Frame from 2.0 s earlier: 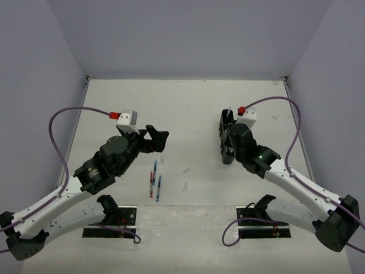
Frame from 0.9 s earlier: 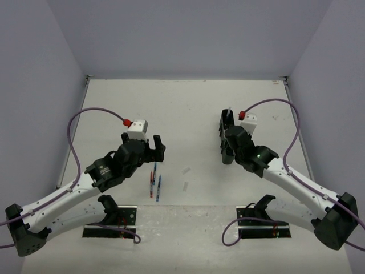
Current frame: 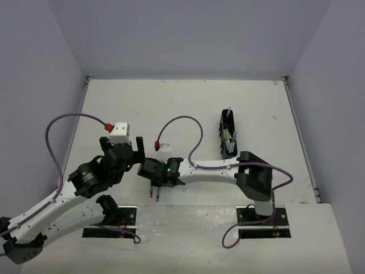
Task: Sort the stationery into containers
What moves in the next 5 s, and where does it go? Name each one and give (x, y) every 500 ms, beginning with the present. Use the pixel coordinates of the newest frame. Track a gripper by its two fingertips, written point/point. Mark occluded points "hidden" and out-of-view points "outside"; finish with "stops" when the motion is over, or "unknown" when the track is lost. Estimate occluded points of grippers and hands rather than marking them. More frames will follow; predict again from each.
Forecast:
dark blue pen: (159, 188) (159, 188) (161, 188) (175, 181) (201, 155) (202, 158) (199, 160) (194, 161) (171, 168) (164, 158) (166, 156)
clear pen cap: hidden hidden hidden (162, 160) (162, 160) (162, 160) (162, 160) (162, 156) (162, 133) (164, 136) (164, 137)
robot's left gripper: (120, 146)/(143, 147) (114, 147)/(137, 146) (115, 147)/(137, 146) (121, 147)/(144, 146) (148, 150)/(166, 148) (159, 152)/(164, 152) (160, 156)/(164, 156) (162, 155)/(162, 155) (160, 126)/(161, 126) (163, 128)/(163, 128) (163, 129)/(163, 129)
robot's right gripper: (155, 180)/(161, 179) (157, 187)/(161, 187) (161, 188)/(164, 188) (174, 176)/(175, 176) (202, 158)/(203, 158) (203, 159)/(203, 159) (200, 160)/(200, 160) (197, 161)/(197, 161) (170, 170)/(170, 169) (165, 159)/(165, 159) (166, 158)/(166, 157)

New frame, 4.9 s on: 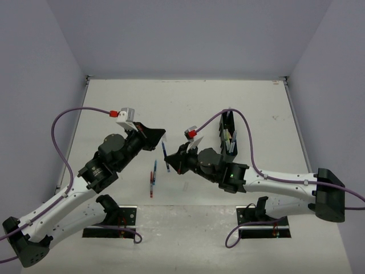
dark blue pen: (165, 156) (167, 156) (168, 156) (169, 156) (170, 155) (168, 149) (169, 141) (168, 141) (168, 148) (170, 157) (171, 162)
clear pen cap: (164, 137) (164, 135) (165, 135) (166, 137) (167, 138) (165, 134) (166, 124) (165, 124) (166, 132) (168, 142) (169, 149)
robot's left gripper: (163, 129)/(163, 129) (163, 128)/(163, 128) (163, 127)/(163, 127) (164, 129)/(164, 129) (166, 131)/(166, 131) (164, 128)/(164, 128) (165, 131)/(169, 133) (169, 137)/(170, 139) (170, 141)/(170, 142) (171, 145)/(174, 157) (166, 132)/(169, 148)
robot's right gripper: (166, 158)/(166, 157) (166, 158)/(167, 158) (168, 157)/(168, 157) (169, 157)/(169, 157) (170, 156)/(170, 156) (169, 150)/(169, 150) (169, 142)/(169, 142) (167, 143)/(168, 142) (164, 149)/(166, 146) (160, 161)/(161, 160) (162, 170)/(162, 169)

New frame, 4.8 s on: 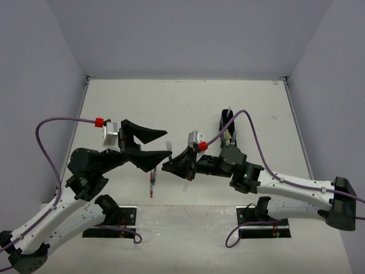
dark blue pen: (171, 160) (172, 166) (174, 165) (175, 160) (173, 160) (173, 163) (174, 165) (175, 165) (177, 160) (198, 135) (225, 112)
clear pen cap: (169, 146) (170, 155) (172, 154) (171, 149) (170, 148) hidden hidden hidden hidden (202, 122) hidden
robot's left gripper: (167, 132)/(171, 150) (177, 140)/(178, 149) (179, 150)/(179, 151) (180, 140)/(180, 142) (177, 140)/(178, 141) (181, 145)/(182, 146) (182, 146)/(183, 148) (184, 147)/(184, 148) (183, 143)/(185, 148) (148, 114)/(167, 121) (135, 134)/(154, 141)
robot's right gripper: (162, 167)/(162, 166) (164, 174)/(164, 173) (166, 174)/(166, 172) (170, 163)/(170, 162) (167, 166)/(167, 165) (166, 161)/(167, 157) (167, 160)/(169, 150) (166, 161)/(168, 152) (167, 160)/(168, 159) (194, 127)/(195, 127) (233, 99)/(234, 99)

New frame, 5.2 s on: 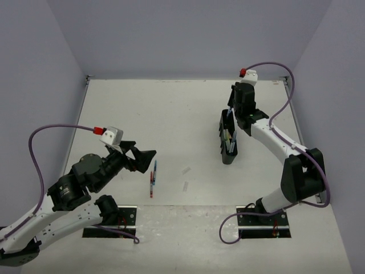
dark blue pen: (231, 105) (229, 114) stops
light blue pen: (155, 172) (155, 172) (155, 172) (155, 172) (155, 172) (155, 172) (156, 173) (157, 173) (161, 167) (158, 156) (148, 154)
robot's left gripper: (137, 142)/(155, 150) (136, 147)/(155, 155) (138, 147)/(156, 157) (134, 149)/(155, 151) (153, 161)/(158, 161) (153, 168)/(157, 168) (154, 170)/(157, 171) (155, 172)/(157, 173) (161, 173)/(162, 173) (161, 148)/(161, 148) (145, 156)/(145, 156)
robot's right gripper: (234, 95)/(235, 95) (230, 101)/(231, 102) (229, 110)/(235, 111) (214, 107)/(223, 106) (218, 137)/(226, 135) (216, 141)/(224, 140) (214, 143)/(222, 141) (214, 144)/(222, 142) (205, 145)/(222, 141) (190, 157)/(207, 160) (178, 178)/(188, 179)

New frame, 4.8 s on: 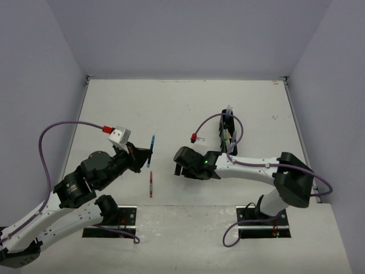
light blue pen: (151, 151) (145, 158) (147, 159) (148, 160) (159, 160) (171, 160) (173, 161) stops
clear pen cap: (185, 186) (185, 186) hidden hidden hidden (179, 132) (178, 134) (176, 136) (175, 139) (174, 140) (172, 140)
robot's left gripper: (151, 150)/(151, 150) (146, 158)/(146, 158) (147, 159)/(147, 159) (149, 160)/(149, 160) (168, 164)/(168, 164) (173, 160)/(173, 160) stops
robot's right gripper: (178, 171)/(193, 173) (179, 182)/(188, 183) (185, 186)/(189, 187) (186, 177)/(186, 177) (184, 130)/(185, 130) (180, 133)/(180, 132) (171, 141)/(171, 141) (178, 138)/(178, 137) (175, 141)/(175, 141) stops

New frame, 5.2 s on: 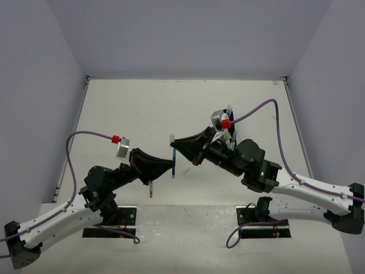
robot's left gripper: (174, 162)/(174, 162) (175, 162)/(175, 162) (174, 162)/(174, 162) (174, 162)/(174, 162) (174, 162)/(174, 162) (173, 160)/(173, 160) (172, 159)/(172, 159) (173, 158)/(173, 158) (173, 156)/(173, 157) (175, 154)/(177, 159) (177, 158)/(178, 158)
robot's right gripper: (172, 142)/(173, 141) (176, 140)/(176, 139) (176, 140)/(176, 140) (174, 142)/(174, 141) (174, 142)/(175, 141) (173, 143)/(174, 143) (170, 144)/(171, 143) (169, 149)/(172, 145) (168, 152)/(170, 150) (169, 151)/(169, 151) (166, 154)/(171, 146)

